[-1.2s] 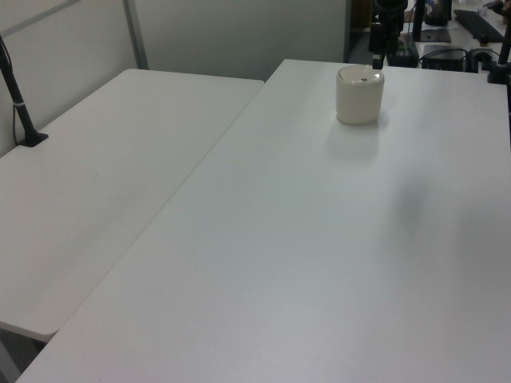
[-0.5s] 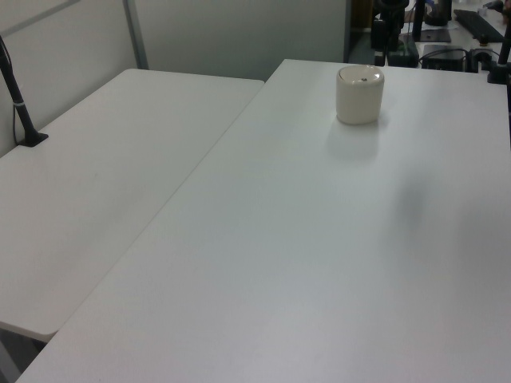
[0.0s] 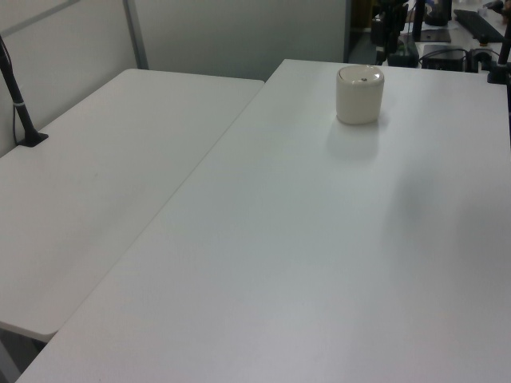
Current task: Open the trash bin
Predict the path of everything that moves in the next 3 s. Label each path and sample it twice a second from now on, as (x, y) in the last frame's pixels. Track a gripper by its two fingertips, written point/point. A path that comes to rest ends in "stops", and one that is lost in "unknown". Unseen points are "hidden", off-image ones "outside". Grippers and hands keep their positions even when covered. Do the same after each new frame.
small white trash bin: (359, 95) (359, 95) (359, 95) (359, 95) (358, 94) (358, 88) (358, 85)
gripper: (392, 53)/(381, 62) (368, 49)/(368, 49) (367, 54)/(367, 54) (367, 74)/(367, 74) (365, 73)/(365, 73) (365, 60)/(364, 60) (379, 64)/(371, 75)

